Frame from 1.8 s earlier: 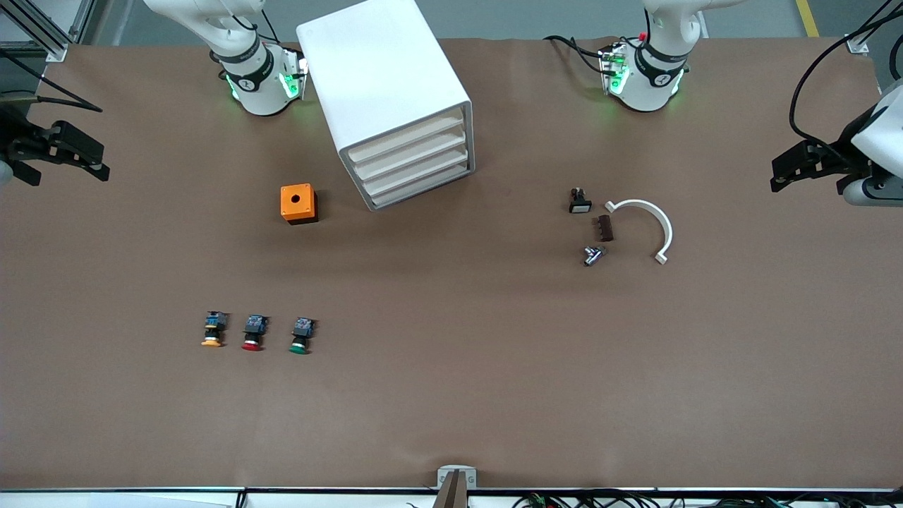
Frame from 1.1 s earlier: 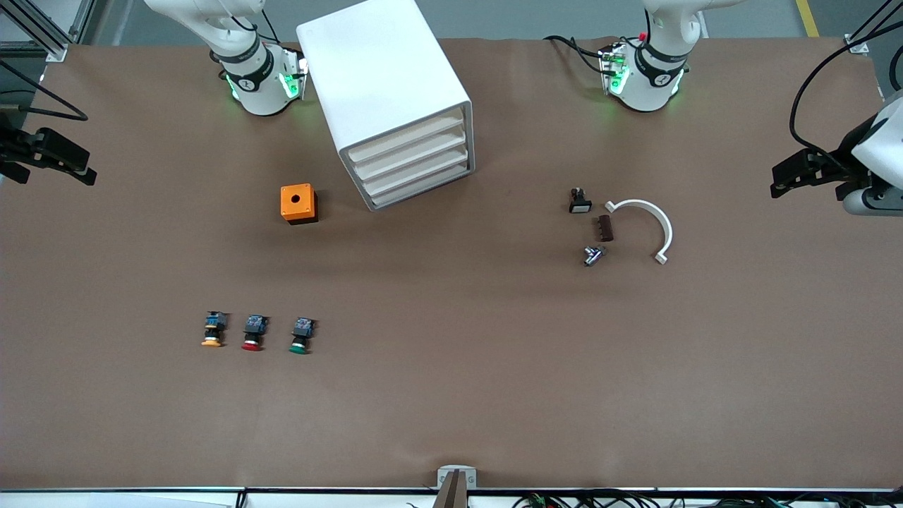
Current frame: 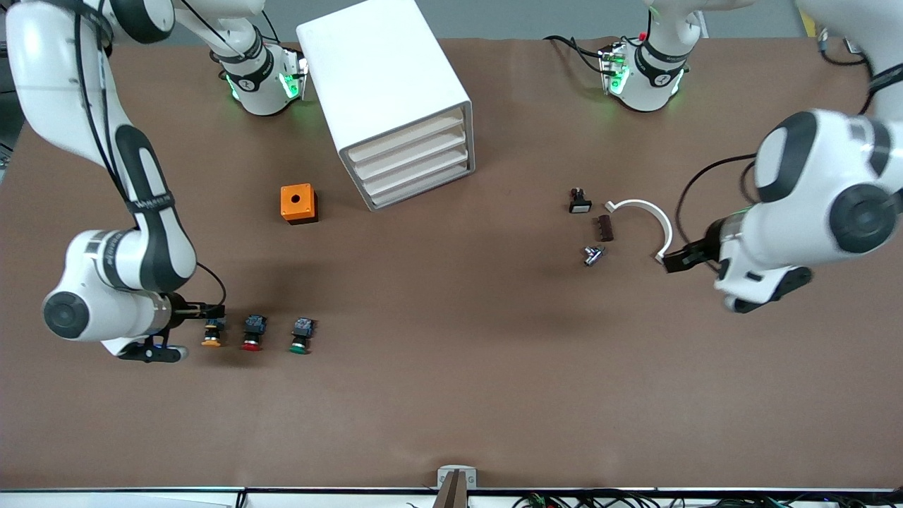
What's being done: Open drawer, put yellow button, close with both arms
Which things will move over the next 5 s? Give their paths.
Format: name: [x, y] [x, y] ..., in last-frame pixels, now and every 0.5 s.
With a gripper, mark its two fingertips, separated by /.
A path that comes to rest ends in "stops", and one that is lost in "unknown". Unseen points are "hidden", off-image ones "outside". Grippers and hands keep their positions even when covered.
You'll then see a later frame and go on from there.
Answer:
yellow push button: [214, 329] [214, 329] [214, 329] [214, 329] [214, 329] [211, 332] [202, 330] [192, 321] [206, 293] [237, 260] [289, 219]
white drawer: [399, 121] [399, 121] [399, 121] [399, 121] [399, 121] [399, 121] [399, 121] [399, 121] [402, 127] [407, 139] [414, 155]
robot's left gripper: [664, 260]/[706, 238] [585, 265]/[605, 227] [534, 238]/[537, 198] [500, 219]/[501, 185] [474, 185]/[473, 159] [444, 157]/[442, 135] [438, 150]/[436, 132] [424, 140]/[422, 124] [421, 134]/[420, 129] [434, 157]/[433, 154] [459, 199]/[457, 190]
robot's right gripper: [183, 308]/[220, 310] [189, 314]/[226, 316] [191, 317]/[227, 319] [199, 318]/[225, 319] [207, 319]/[220, 319] [205, 322]/[218, 321] [197, 319]/[211, 317] [188, 308]/[203, 307] [202, 276]/[218, 277] [245, 238]/[260, 244] [286, 199]/[300, 210]

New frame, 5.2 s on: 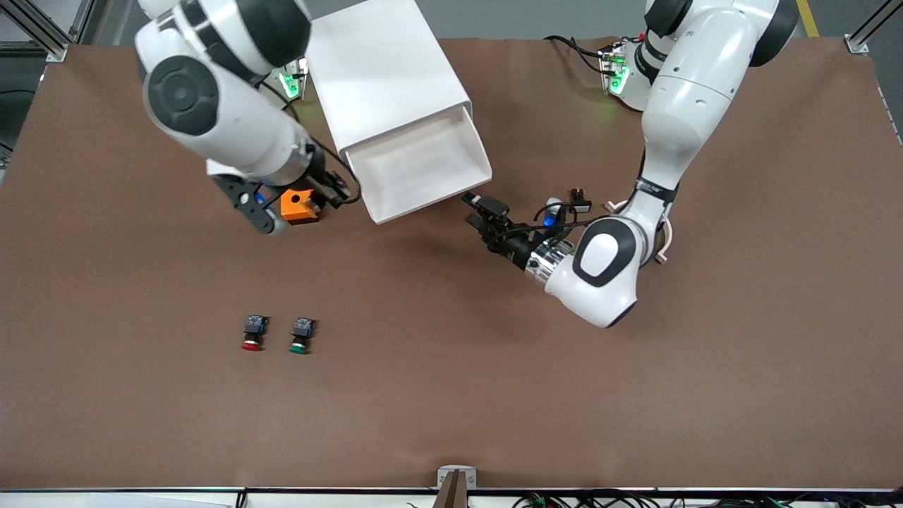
yellow push button: [313, 200] [365, 188] [400, 186] [424, 180] [428, 178] [429, 182] [429, 182] [429, 182] [429, 182] hidden hidden
white drawer: [418, 162] [418, 162] [418, 162] [418, 162] [418, 162] [418, 162] [418, 162] [418, 162] [417, 161] [410, 148] [402, 128]
robot's left gripper: [466, 214]/[463, 196] [541, 276]/[535, 251] [577, 290]/[570, 260] [587, 293]/[584, 258] [591, 294]/[588, 258] [576, 290]/[574, 251] [535, 297]/[537, 256] [494, 269]/[519, 234] [450, 233]/[485, 210] [416, 196]/[453, 180] [397, 170]/[434, 154]
robot's right gripper: [330, 180]/[342, 192] [382, 173]/[390, 187] [416, 175]/[421, 189] [437, 170]/[442, 184] [439, 167]/[443, 182] [395, 158]/[411, 197] [300, 178]/[329, 216] [194, 212]/[236, 236] [125, 217]/[173, 230] [66, 204]/[118, 212] [42, 194]/[95, 201]

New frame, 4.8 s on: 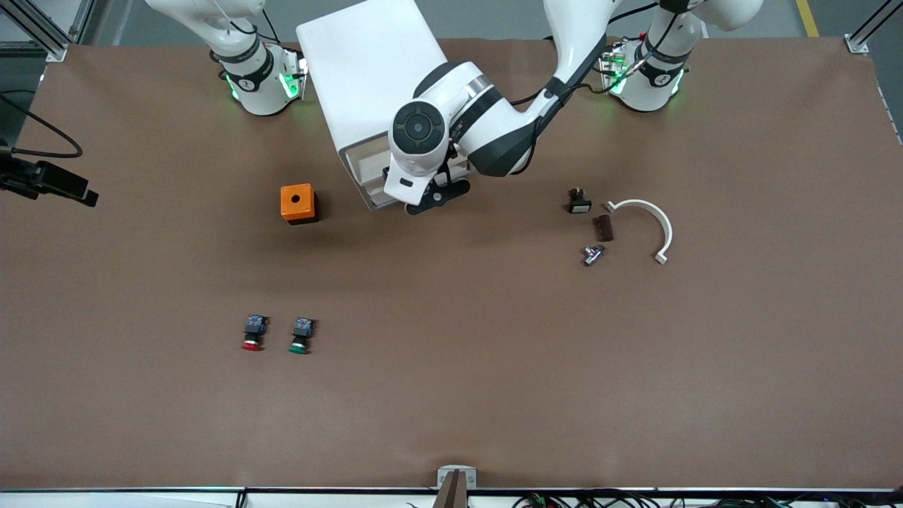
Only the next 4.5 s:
robot's left gripper: [400, 177]/[437, 160] [393, 159]/[430, 144] [400, 165]/[436, 149] [474, 245]/[508, 219] [606, 286]/[639, 251] [742, 272]/[784, 240] [836, 217]/[894, 196] [835, 163]/[895, 149] [787, 161]/[847, 153] [772, 167]/[830, 159]
robot's right gripper: [41, 194]/[95, 201] [48, 190]/[101, 196] [49, 183]/[102, 189] [47, 175]/[101, 181] [45, 168]/[100, 172] [55, 169]/[111, 171] [54, 169]/[110, 171] [60, 169]/[119, 170] [58, 169]/[118, 170] [48, 169]/[108, 171]

